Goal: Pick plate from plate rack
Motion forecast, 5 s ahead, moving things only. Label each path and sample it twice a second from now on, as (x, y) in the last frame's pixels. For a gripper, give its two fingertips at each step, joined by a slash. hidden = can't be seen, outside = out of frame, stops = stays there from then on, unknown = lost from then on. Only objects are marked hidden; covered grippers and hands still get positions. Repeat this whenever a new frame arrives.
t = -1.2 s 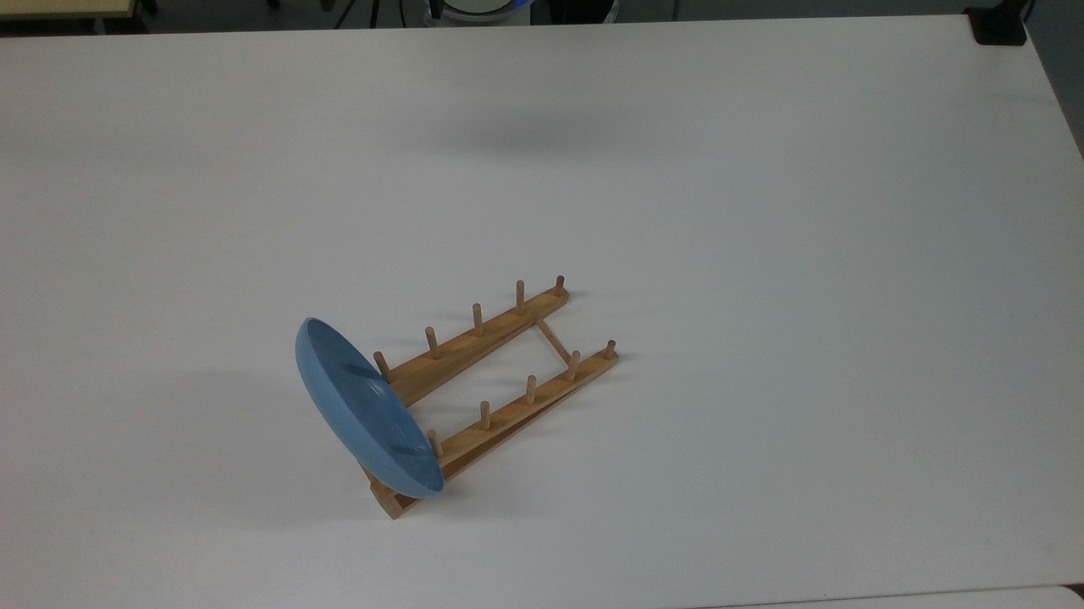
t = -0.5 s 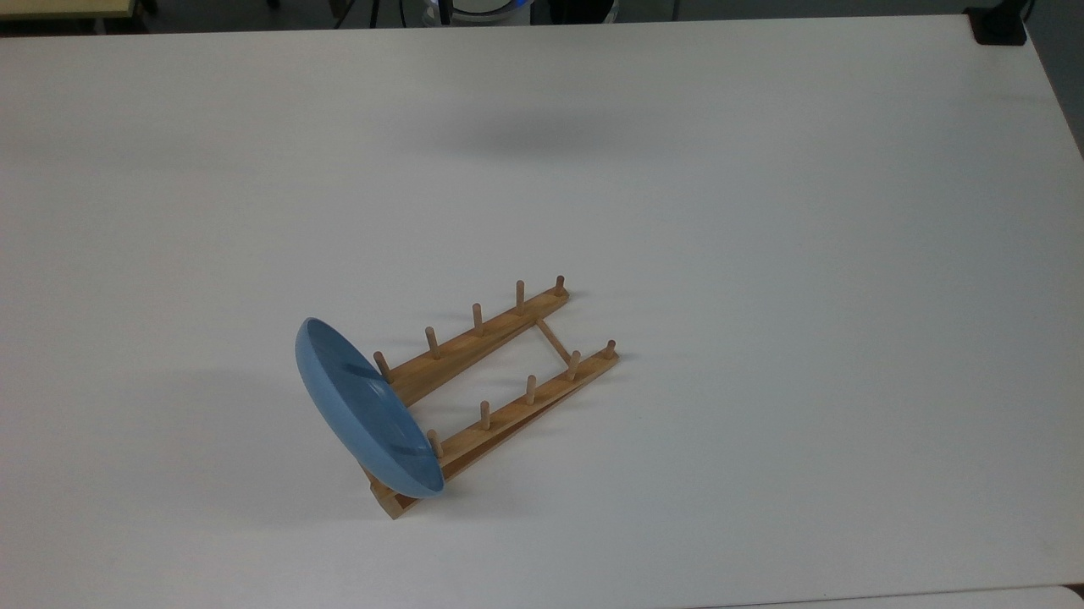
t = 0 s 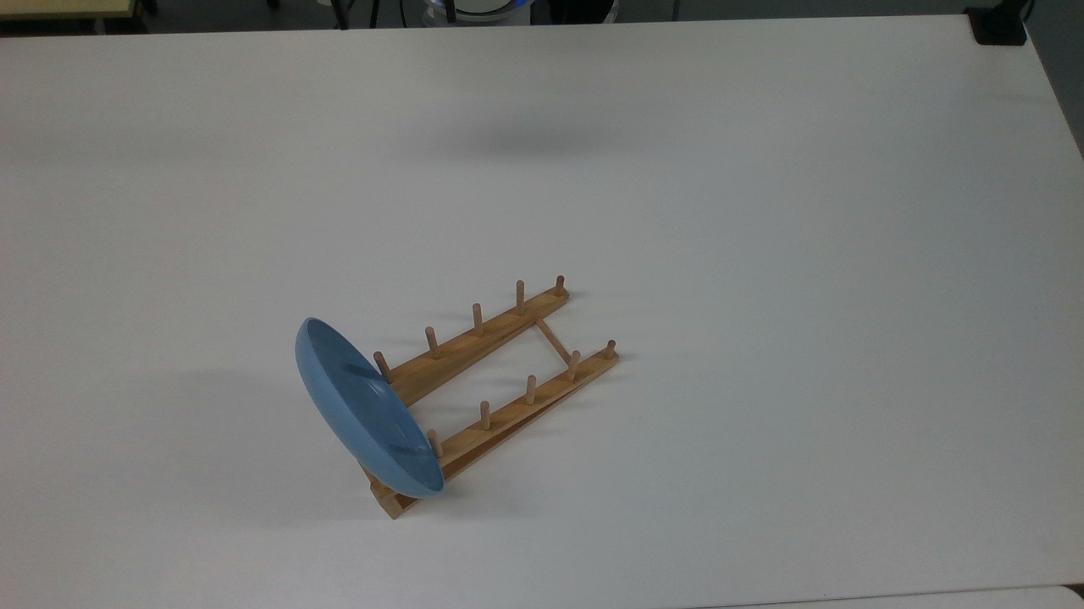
blue plate: (369, 408) (369, 408) (369, 408) (369, 408) (369, 408) (365, 421) (361, 433) (361, 431) (358, 436) (336, 452) (286, 427)
wooden plate rack: (474, 394) (474, 394) (474, 394) (474, 394) (474, 394) (470, 402) (466, 409) (466, 409) (465, 412) (462, 426) (452, 435)
gripper: (348, 23)/(446, 14) (295, 35)/(394, 20) (236, 176)/(342, 179) (245, 276)/(345, 290) (263, 323)/(333, 337) (294, 348)/(299, 349) (293, 352)/(303, 354) (253, 341)/(339, 357) (260, 376)/(335, 390) (276, 388)/(286, 390) (216, 352)/(226, 354)

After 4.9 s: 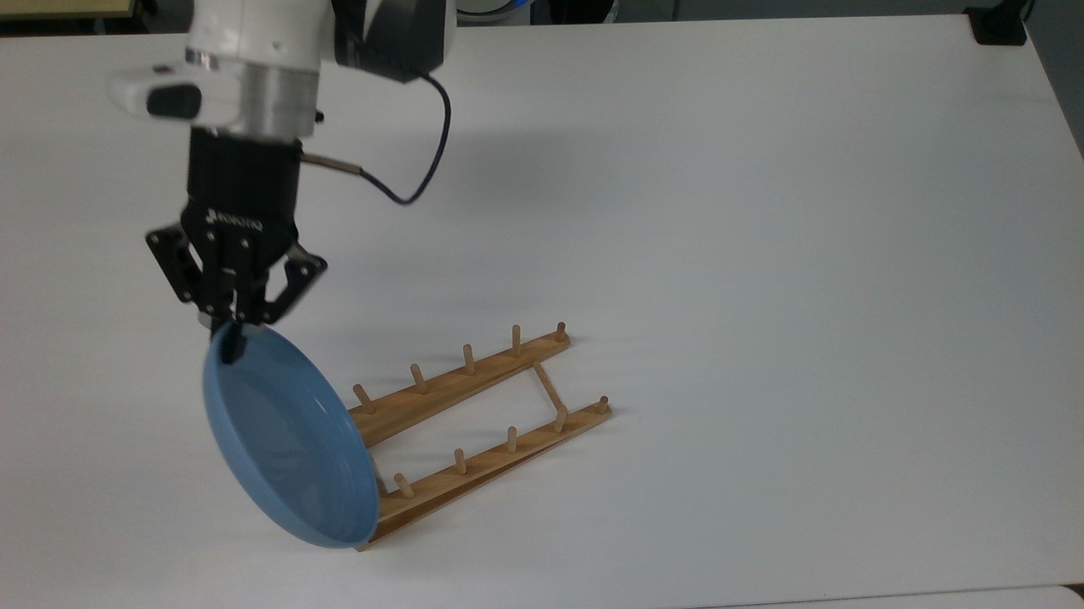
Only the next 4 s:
blue plate: (291, 435) (328, 273) (396, 87) (429, 103) (446, 171) (458, 174) stops
gripper: (226, 362)/(236, 365) (240, 224)/(249, 226) (314, 62)/(322, 60) (356, 101)/(362, 98) (380, 169)/(386, 167) (378, 175)/(395, 169) (310, 131)/(379, 120) outside outside

